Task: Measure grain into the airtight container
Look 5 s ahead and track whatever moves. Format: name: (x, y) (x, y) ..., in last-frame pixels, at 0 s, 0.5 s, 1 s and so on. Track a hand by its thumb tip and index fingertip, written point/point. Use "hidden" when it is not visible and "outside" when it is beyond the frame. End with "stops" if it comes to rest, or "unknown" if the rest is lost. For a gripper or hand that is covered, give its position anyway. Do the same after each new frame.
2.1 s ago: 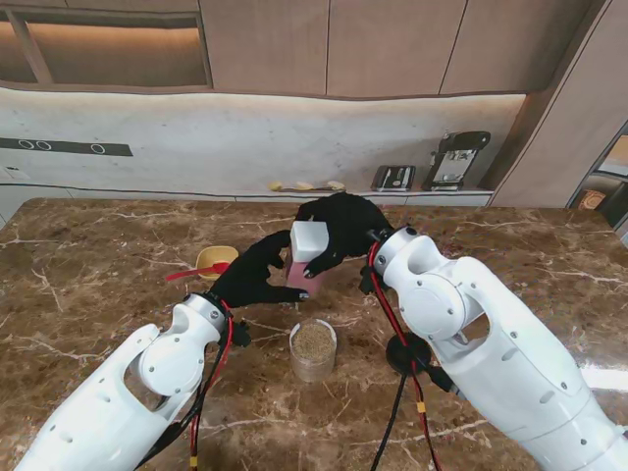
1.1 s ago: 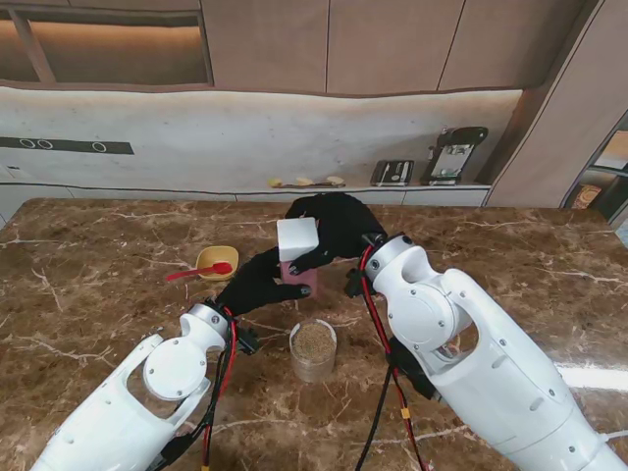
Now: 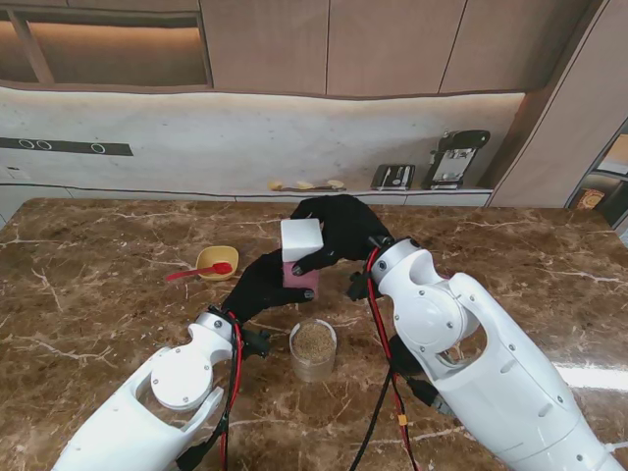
white square lid: (301, 240) (307, 239) (306, 247) (311, 255) (309, 254) (307, 258) stops
left hand: (310, 294)/(287, 251) (308, 294)/(289, 249) (309, 302)/(289, 254) (310, 307)/(290, 258) (308, 307)/(289, 257) stops
right hand: (295, 271)/(290, 218) (299, 271)/(296, 219) (300, 280)/(295, 226) (312, 284)/(298, 235) (316, 281)/(286, 233) (320, 280)/(280, 225) (311, 270)/(291, 209) (308, 275)/(285, 215) (289, 278)/(289, 235) (309, 282)/(268, 255) (301, 273)/(287, 212)

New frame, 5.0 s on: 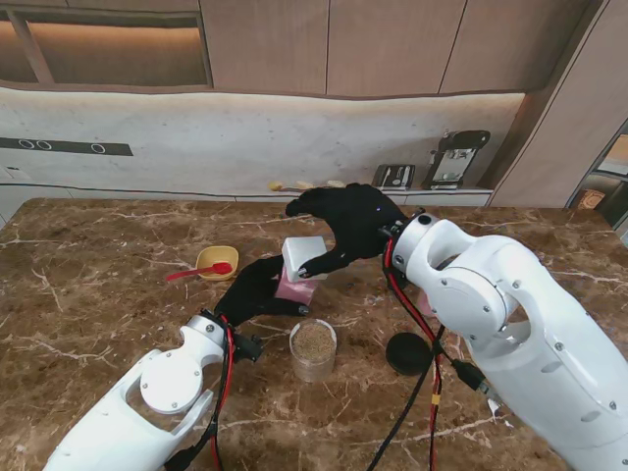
white square lid: (304, 259) (304, 261) (304, 259) (304, 255) (317, 236) (349, 218) (363, 239) (369, 271) (372, 291) (371, 300) (369, 304)
square jar with pink contents: (297, 277) (297, 278) (297, 277) (297, 276) (297, 275) (289, 274) (284, 275) stops
left hand: (305, 310)/(286, 257) (305, 311)/(285, 259) (305, 311)/(285, 258) (305, 310)/(285, 257) (304, 310)/(284, 256) (297, 310)/(276, 257) (292, 310)/(272, 257) stops
right hand: (301, 273)/(287, 212) (322, 272)/(277, 251) (304, 290)/(275, 246) (297, 283)/(280, 243) (313, 261)/(290, 228) (344, 240)/(329, 210) (357, 259)/(345, 232) (362, 289)/(351, 265) (366, 307)/(354, 284) (366, 315)/(353, 288) (368, 319)/(354, 284)

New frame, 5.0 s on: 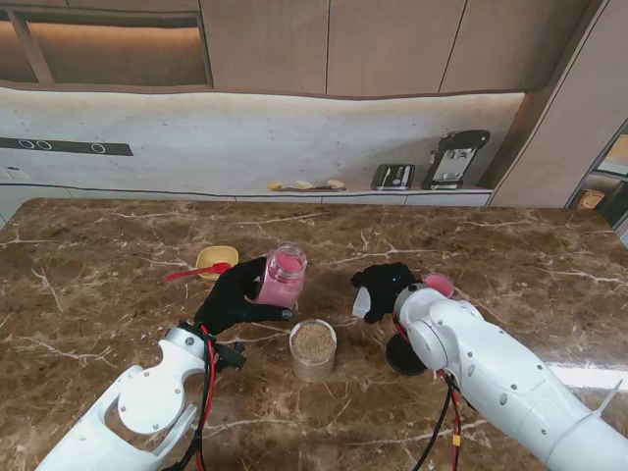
pink measuring cup: (434, 296) (434, 296) (434, 296) (433, 296) (433, 295) (432, 294) (431, 292) (430, 290) (429, 288) stops
right hand: (368, 319)/(354, 284) (378, 292)/(372, 247) (403, 276)/(415, 221) (428, 282)/(458, 225) (422, 299)/(451, 249) (417, 316)/(444, 273) (418, 315)/(439, 270) (421, 312)/(434, 262) (430, 303)/(429, 258) (429, 298)/(432, 260) (426, 301)/(422, 266)

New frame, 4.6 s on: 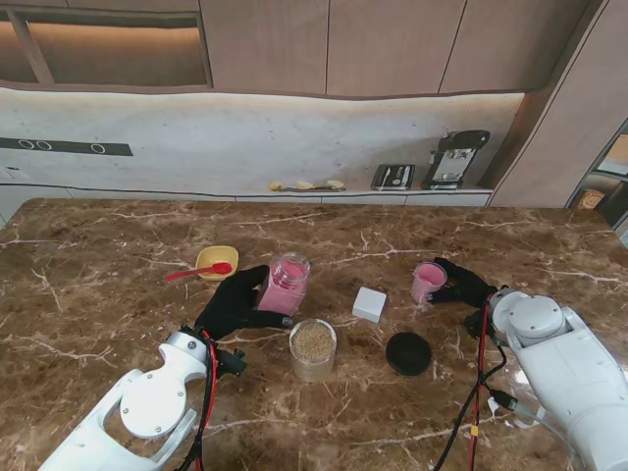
square jar with pink contents: (285, 286) (285, 286) (285, 287) (285, 287) (286, 286) (291, 285) (298, 285) (300, 286) stops
pink measuring cup: (428, 284) (428, 285) (428, 291) (428, 285) (421, 259) (397, 246) (365, 245) (352, 249) (347, 251) (341, 252) (339, 253)
left hand: (289, 321)/(272, 267) (289, 323)/(272, 269) (289, 323)/(271, 270) (289, 324)/(271, 270) (291, 321)/(273, 267) (295, 320)/(278, 264) (301, 319)/(285, 263) stops
right hand: (429, 297)/(434, 260) (425, 301)/(419, 267) (417, 304)/(412, 280) (412, 294)/(409, 274) (403, 271)/(400, 247) (380, 266)/(380, 232) (353, 274)/(355, 226) (341, 282)/(342, 229) (337, 284)/(334, 231) (334, 286)/(326, 232) (333, 287)/(322, 233)

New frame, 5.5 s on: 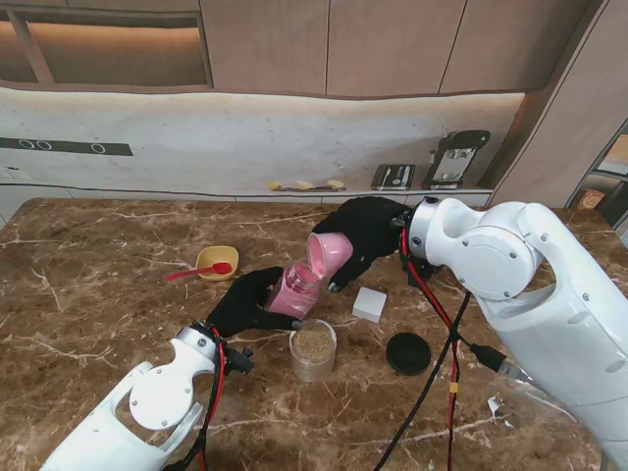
pink measuring cup: (334, 253) (329, 254) (325, 255) (318, 258) (313, 262) (310, 266) (308, 269) (305, 269) stops
right hand: (332, 287)/(314, 233) (332, 289)/(309, 235) (332, 288)/(303, 236) (332, 286)/(296, 240) (331, 286)/(291, 243) (331, 286)/(288, 247) (330, 289)/(286, 249) (328, 289)/(283, 250) (325, 288)/(279, 250) stops

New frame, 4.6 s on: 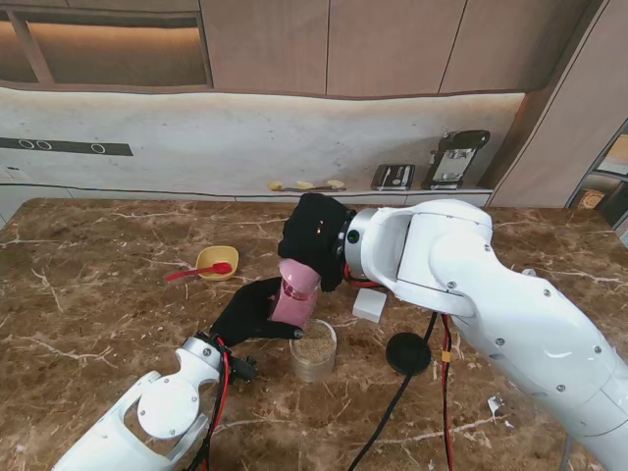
square jar with pink contents: (295, 300) (295, 300) (295, 299) (296, 298) (296, 294) (298, 289) (300, 284) (298, 281) stops
pink measuring cup: (301, 269) (301, 270) (303, 268) (309, 266) (317, 259) (339, 237) (362, 215) (397, 217) (425, 229) (422, 251) (422, 265)
left hand: (301, 334)/(283, 280) (301, 333)/(283, 280) (300, 333)/(283, 279) (301, 332)/(283, 278) (302, 328)/(284, 273) (304, 324)/(285, 268) (305, 319)/(286, 264) (302, 316)/(283, 261) (298, 314)/(280, 260) stops
right hand: (326, 288)/(280, 251) (325, 289)/(279, 252) (327, 288)/(282, 250) (329, 289)/(287, 248) (325, 292)/(293, 240) (334, 271)/(320, 217) (344, 249)/(348, 194) (376, 243)/(380, 205) (402, 243)/(405, 224) (398, 258)/(402, 247) (402, 276)/(402, 259)

